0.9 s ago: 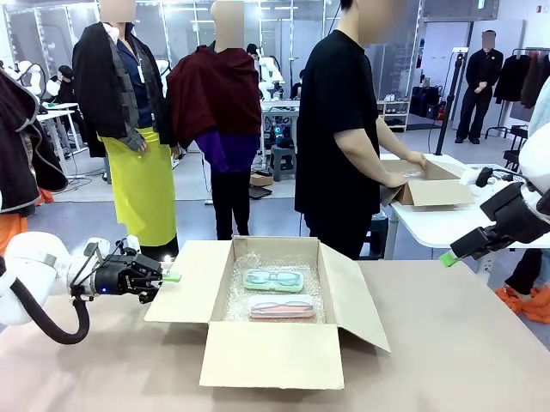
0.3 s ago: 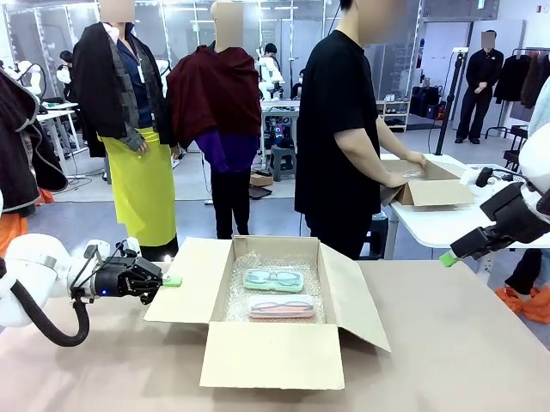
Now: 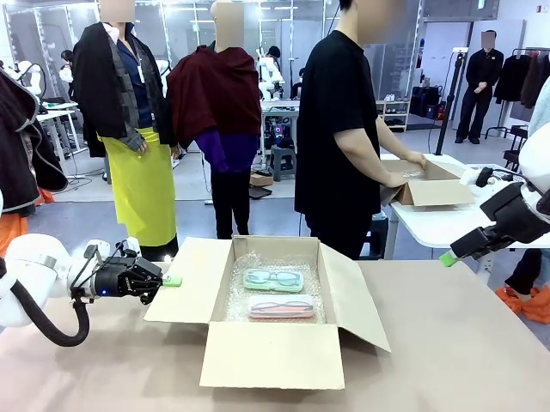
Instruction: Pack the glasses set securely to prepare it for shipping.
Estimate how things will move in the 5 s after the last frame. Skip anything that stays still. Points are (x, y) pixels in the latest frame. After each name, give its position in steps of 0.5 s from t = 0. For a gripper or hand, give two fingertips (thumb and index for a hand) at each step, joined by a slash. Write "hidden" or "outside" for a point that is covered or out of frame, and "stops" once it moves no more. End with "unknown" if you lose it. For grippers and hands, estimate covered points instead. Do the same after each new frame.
cardboard box with glasses cases: (271, 310) (240, 316) (181, 315) (122, 312) (93, 312) stops
cardboard box with bubble wrap: (422, 182) (422, 182) (422, 182) (422, 182) (422, 182) (422, 182) (421, 178) (422, 161) (397, 167) (325, 199) (283, 247)
green glasses case: (273, 280) (250, 284) (203, 283) (154, 282) (129, 282) stops
pink glasses case: (281, 307) (255, 312) (203, 311) (151, 308) (123, 309) stops
hand on the left: (407, 179)/(401, 185) (407, 179)/(401, 185) (407, 179)/(401, 185) (407, 179)/(401, 185) (407, 179)/(402, 185) (408, 179)/(403, 185) (407, 172)/(401, 178) (399, 150)/(392, 156) (355, 152)/(343, 164) (268, 174)/(254, 189) (219, 183)/(205, 186)
hand on the right: (422, 167)/(427, 164) (423, 168)/(428, 165) (423, 168)/(428, 165) (423, 168)/(428, 165) (423, 168)/(428, 165) (424, 169)/(429, 165) (423, 161)/(428, 159) (427, 142)/(434, 141) (418, 147)/(427, 149) (379, 172)/(389, 179) (335, 202)/(344, 208)
robot's left gripper: (181, 284)/(181, 285) (158, 289)/(158, 290) (93, 287)/(93, 289) (37, 288)/(37, 289) (4, 286)/(4, 287) outside/(2, 297) outside outside outside (15, 242)/(3, 247) (67, 237)/(54, 232)

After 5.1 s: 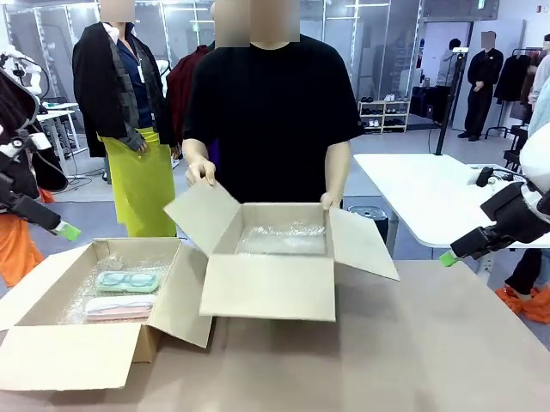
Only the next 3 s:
cardboard box with bubble wrap: (277, 257) (274, 297) (273, 303) stops
hand on the left: (211, 184)/(198, 184) (206, 212)/(194, 215) (195, 225)/(182, 226) (224, 215)/(216, 219) (274, 230)/(266, 232) (317, 236)/(310, 242) (363, 237)/(355, 243)
hand on the right: (326, 209)/(334, 214) (318, 233)/(325, 234) (317, 240)/(325, 241) (345, 236)/(352, 240) (361, 232)/(366, 237) (374, 220)/(380, 223) outside
robot's left gripper: (73, 237)/(60, 231) (99, 251)/(87, 237) stops

